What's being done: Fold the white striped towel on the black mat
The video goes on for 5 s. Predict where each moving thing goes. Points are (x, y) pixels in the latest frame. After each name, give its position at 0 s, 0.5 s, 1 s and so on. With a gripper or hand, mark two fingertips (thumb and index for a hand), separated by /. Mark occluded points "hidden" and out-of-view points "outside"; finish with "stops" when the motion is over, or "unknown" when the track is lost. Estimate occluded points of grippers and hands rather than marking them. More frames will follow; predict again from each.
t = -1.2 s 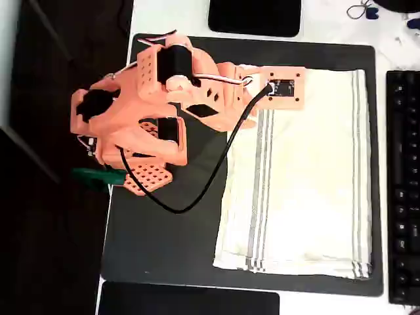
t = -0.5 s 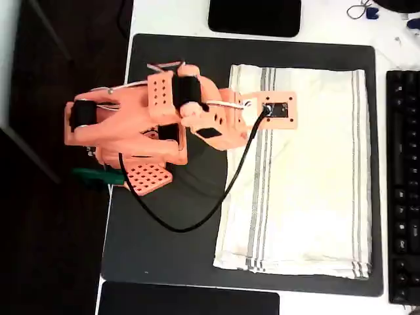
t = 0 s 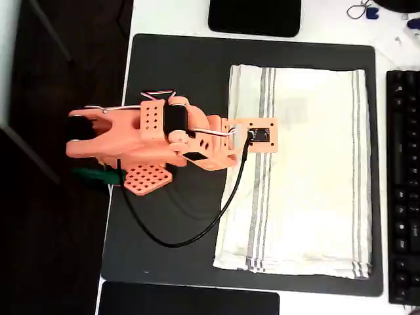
white striped towel: (296, 171) (296, 171) (296, 171) (296, 171) (296, 171) (296, 171) (296, 168) (297, 153) (298, 147) (298, 175) (297, 186)
salmon robot gripper: (232, 152)/(230, 150) (229, 137)/(228, 134) (243, 116)/(242, 110) (269, 93)/(267, 82) (288, 81)/(287, 65) (295, 76)/(294, 65) (299, 68)/(298, 64) (301, 52)/(301, 48) (303, 65)/(303, 61) (312, 135)/(312, 131) (304, 174)/(305, 167)
operator's hand: outside outside outside outside outside (92, 311)/(89, 292) (87, 304)/(86, 285) (64, 298)/(66, 271) (52, 311)/(56, 287) outside outside

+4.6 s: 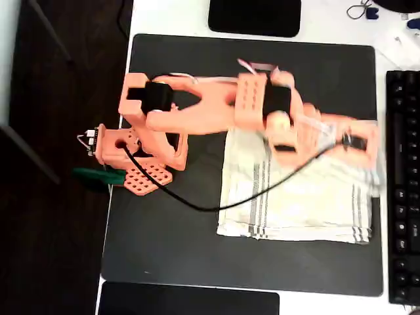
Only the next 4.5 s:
white striped towel: (299, 180) (297, 187) (295, 194) stops
salmon robot gripper: (314, 149)/(314, 145) (301, 180)/(303, 173) (287, 212)/(292, 201) (272, 196)/(275, 186) (255, 169)/(257, 161) (239, 142)/(239, 136) (225, 144)/(225, 140) (223, 142)/(222, 139) (230, 146)/(229, 143) (237, 154)/(235, 151)

